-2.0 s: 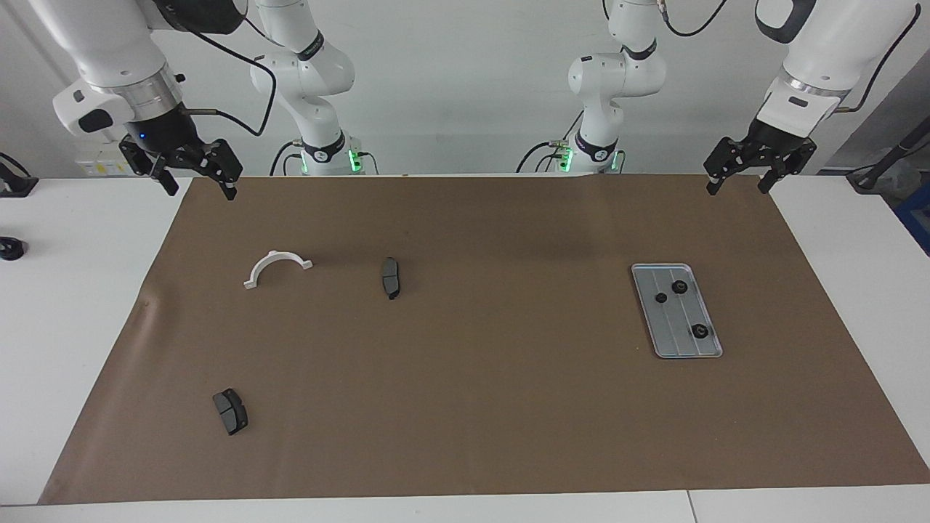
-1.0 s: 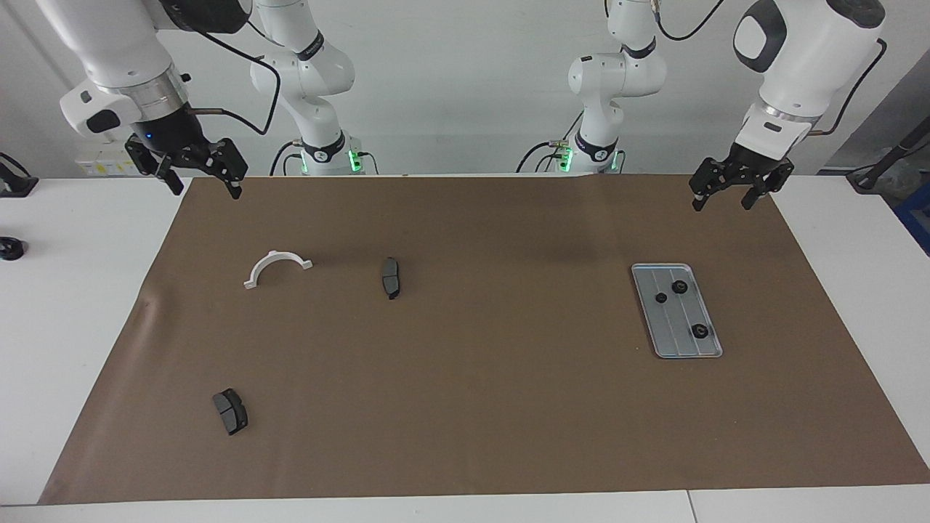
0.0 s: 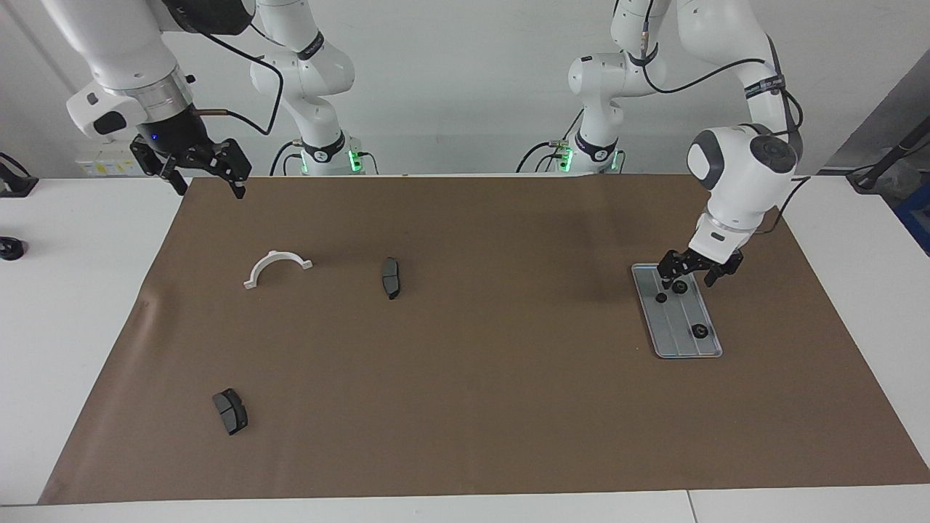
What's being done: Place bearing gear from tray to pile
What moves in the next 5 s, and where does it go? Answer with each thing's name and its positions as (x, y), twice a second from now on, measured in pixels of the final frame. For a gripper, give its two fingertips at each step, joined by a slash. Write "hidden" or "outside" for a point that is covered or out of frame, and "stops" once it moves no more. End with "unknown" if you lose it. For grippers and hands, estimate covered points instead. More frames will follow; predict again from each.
small black bearing gear: (661, 298) (661, 298) (661, 298) (661, 298) (661, 298) (649, 304) (583, 311) (517, 346) (478, 349) (467, 358) (466, 359)
robot's left gripper: (667, 288)/(707, 285) (658, 304)/(692, 302) (654, 302)/(679, 301) (652, 301)/(674, 300) (660, 303)/(670, 303) (649, 309)/(659, 309) (570, 311)/(581, 314) (507, 344)/(517, 348) (464, 347)/(474, 351) (457, 353)/(477, 362) (487, 335)/(527, 348)
robot's right gripper: (184, 191)/(238, 194) (187, 192)/(240, 195) (187, 192)/(240, 195) (187, 192)/(240, 195) (187, 192)/(240, 195) (187, 192)/(240, 195) (199, 208)/(252, 210) (249, 264)/(299, 265) (277, 293)/(324, 295) (287, 295)/(334, 297) (323, 300)/(369, 301)

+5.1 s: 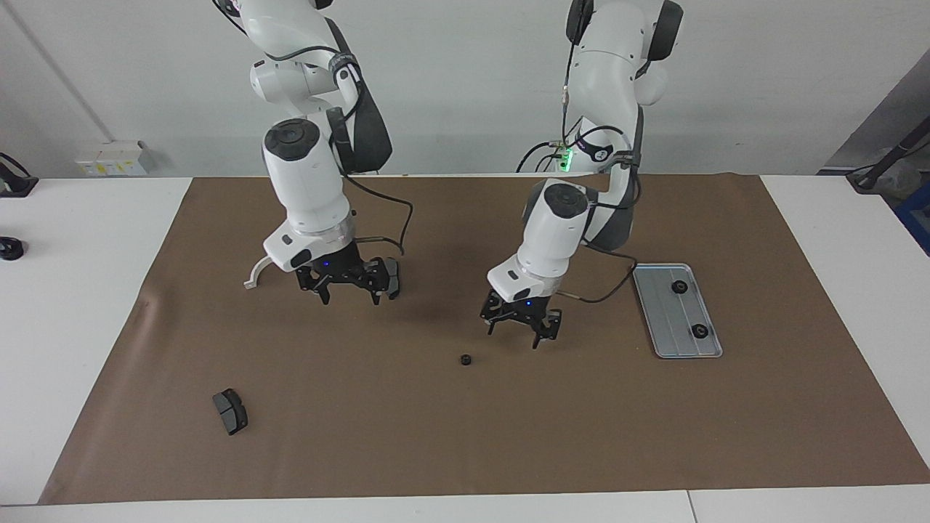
small black bearing gear: (466, 359) (466, 359) (466, 359) (466, 359) (466, 359) (466, 359) (451, 361) (372, 364) (312, 372) (308, 382) (308, 382)
robot's left gripper: (496, 331)/(537, 343) (601, 294)/(644, 298) (661, 277)/(703, 275) (673, 276)/(711, 272) (669, 279)/(705, 275) (674, 283)/(709, 277) (673, 288)/(701, 283) (671, 291)/(697, 287) (672, 295)/(696, 291) (675, 295)/(692, 292) (675, 296)/(688, 294)
robot's right gripper: (331, 302)/(377, 302) (399, 327)/(444, 327) (441, 359)/(484, 357) (449, 362)/(482, 359) (454, 362)/(476, 360) (458, 361)/(471, 360) (454, 363)/(465, 362) (358, 361)/(370, 361) (304, 371)/(316, 371) (297, 380)/(313, 379) (286, 371)/(332, 369)

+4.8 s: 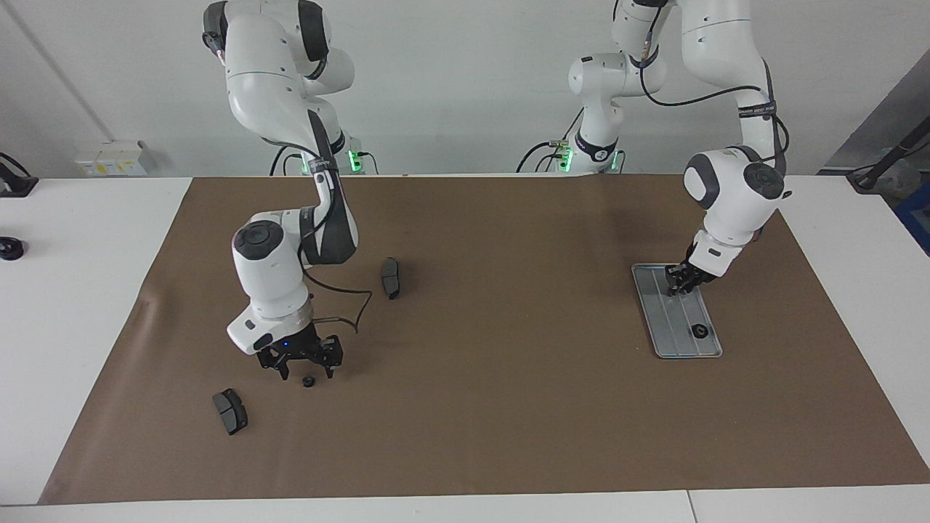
black bearing gear: (677, 286) (658, 299) (583, 310) (529, 335) (493, 354) (487, 359) stops
robot's left gripper: (675, 293)/(687, 292) (652, 304)/(667, 305) (573, 316)/(589, 320) (519, 348)/(534, 354) (484, 353)/(500, 360) (485, 346)/(526, 361) (553, 328)/(595, 338) (634, 320)/(674, 320) (673, 329)/(710, 324) (688, 332)/(721, 326) (691, 332)/(714, 327)
robot's right gripper: (287, 377)/(327, 375) (284, 348)/(332, 346) (322, 309)/(370, 310) (336, 304)/(383, 306) (336, 307)/(383, 308) (338, 309)/(385, 310) (387, 324)/(432, 321) (462, 345)/(504, 340) (463, 360)/(503, 353) (473, 360)/(502, 355) (475, 361)/(499, 357)

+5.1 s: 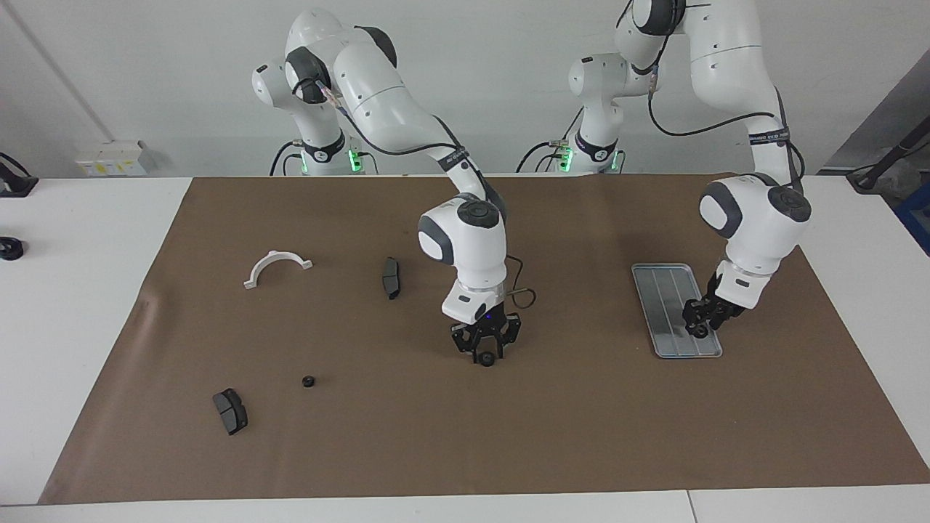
black bearing gear: (487, 359) (487, 359) (444, 359) (337, 345) (254, 336) (255, 336) (261, 341) stops
black bearing gear: (699, 331) (699, 331) (699, 331) (699, 331) (699, 331) (696, 330) (664, 330) (593, 328) (518, 327) (507, 341) (506, 343)
robot's left gripper: (692, 332)/(714, 328) (693, 336)/(715, 331) (696, 337)/(715, 332) (696, 336)/(714, 333) (694, 336)/(712, 333) (694, 335)/(708, 333) (661, 334)/(676, 334) (564, 324)/(580, 328) (512, 329)/(527, 334) (494, 331)/(529, 343) (580, 311)/(623, 318)
robot's right gripper: (475, 361)/(499, 357) (478, 362)/(493, 359) (437, 360)/(454, 359) (315, 344)/(334, 343) (241, 338)/(258, 335) (246, 338)/(263, 336) (249, 342)/(269, 339) (250, 335)/(296, 329) (280, 326)/(328, 321) (294, 330)/(342, 326) (383, 338)/(429, 333)

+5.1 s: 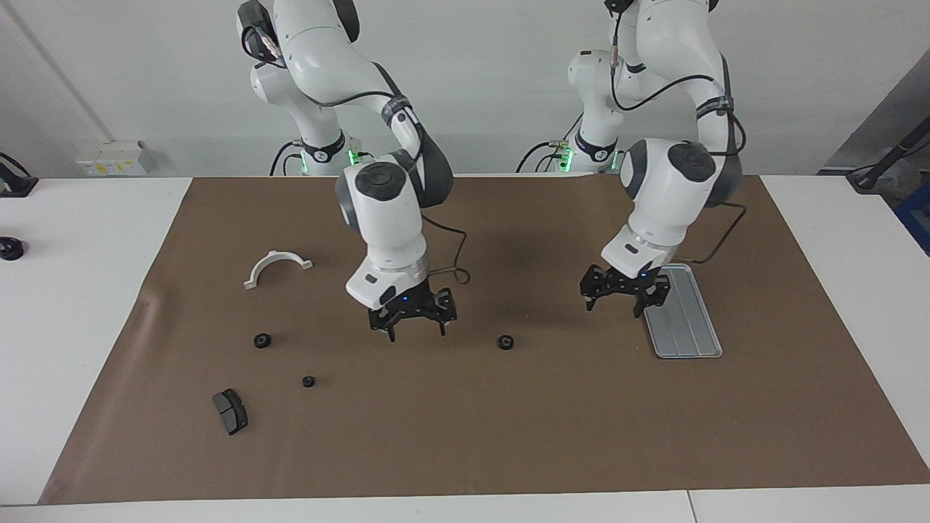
black bearing gear: (506, 343) (506, 343) (506, 343) (506, 343) (506, 343) (506, 343) (506, 343) (487, 347) (431, 344) (351, 325) (311, 318)
robot's left gripper: (595, 307)/(638, 313) (659, 276)/(705, 280) (705, 216)/(755, 218) (710, 184)/(761, 186) (705, 186)/(755, 189) (708, 186)/(758, 188) (715, 186)/(765, 187) (717, 187)/(766, 188) (721, 189)/(770, 189) (724, 191)/(774, 191) (729, 187)/(780, 187)
robot's right gripper: (397, 339)/(443, 333) (469, 350)/(511, 342) (488, 345)/(527, 336) (489, 349)/(525, 340) (497, 349)/(518, 344) (497, 349)/(517, 344) (496, 349)/(514, 345) (491, 350)/(506, 347) (406, 357)/(424, 355) (325, 322)/(341, 320) (301, 322)/(317, 321)

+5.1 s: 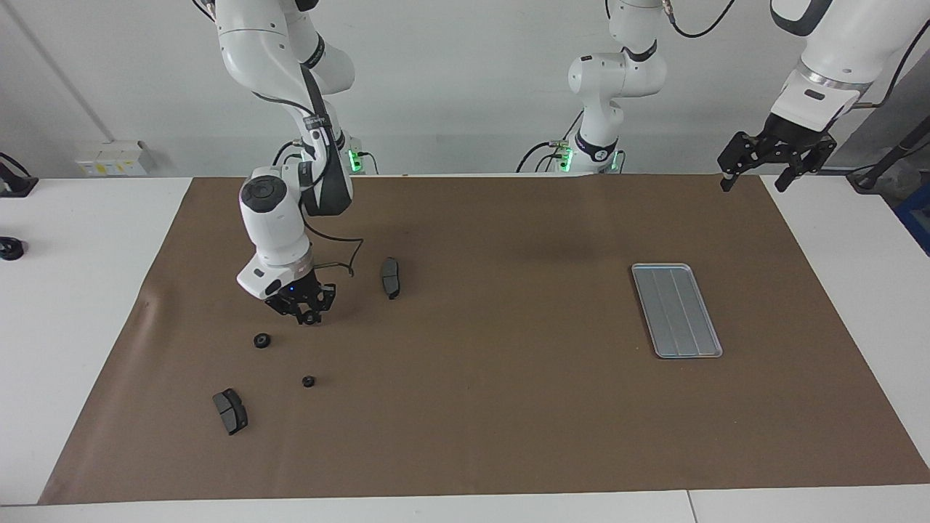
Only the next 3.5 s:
robot's right gripper: (302, 322)/(317, 320) (294, 319)/(330, 316) (267, 317)/(312, 316) (213, 269)/(263, 272) (188, 207)/(240, 212) (195, 205)/(247, 210) (197, 196)/(250, 200) (196, 195)/(249, 199)

